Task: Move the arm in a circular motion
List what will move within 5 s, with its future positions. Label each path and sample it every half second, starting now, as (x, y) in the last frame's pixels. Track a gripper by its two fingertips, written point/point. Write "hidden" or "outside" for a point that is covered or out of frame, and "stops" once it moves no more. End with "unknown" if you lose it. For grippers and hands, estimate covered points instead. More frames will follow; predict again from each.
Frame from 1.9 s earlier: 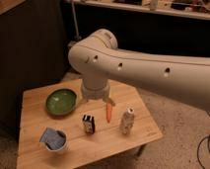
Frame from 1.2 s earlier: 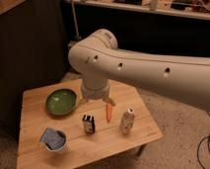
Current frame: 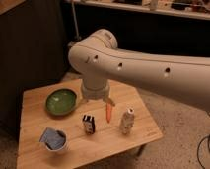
robot's right gripper: (81, 106)/(112, 103) (79, 104)/(109, 100) (92, 91)/(118, 89) (119, 88)/(148, 88) (142, 98)/(175, 102) (136, 109)/(171, 115) (103, 116)/(137, 120) (69, 112)/(101, 111) (67, 96)/(96, 92) (91, 83)/(117, 81) (119, 82)/(147, 82)

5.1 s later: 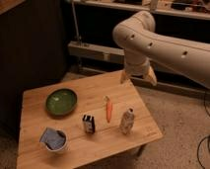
robot's right gripper: (126, 83)/(154, 84) (139, 93)/(171, 97) (119, 106)/(153, 109) (83, 113)/(115, 112) (64, 103)/(93, 98) (77, 84)/(103, 81) (92, 79)/(117, 77) (102, 79)/(128, 79) (112, 82)/(139, 84) (134, 91)/(165, 99) (153, 111)/(190, 125)

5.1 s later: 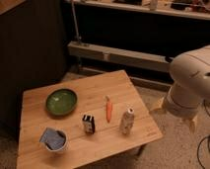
robot's right gripper: (154, 113)/(191, 127) (137, 118)/(172, 129) (102, 117)/(135, 122) (71, 112)/(103, 112) (59, 97)/(88, 94) (71, 85)/(97, 84) (98, 82)/(124, 82) (125, 84)/(153, 88) (137, 95)/(168, 102) (120, 101)/(152, 107) (84, 105)/(115, 107)

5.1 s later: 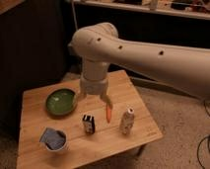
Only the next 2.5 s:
robot's right gripper: (79, 105)/(111, 106) (57, 96)/(87, 94) (67, 84)/(93, 83) (82, 81)/(108, 80) (102, 78)/(128, 79) (130, 80)/(158, 85)

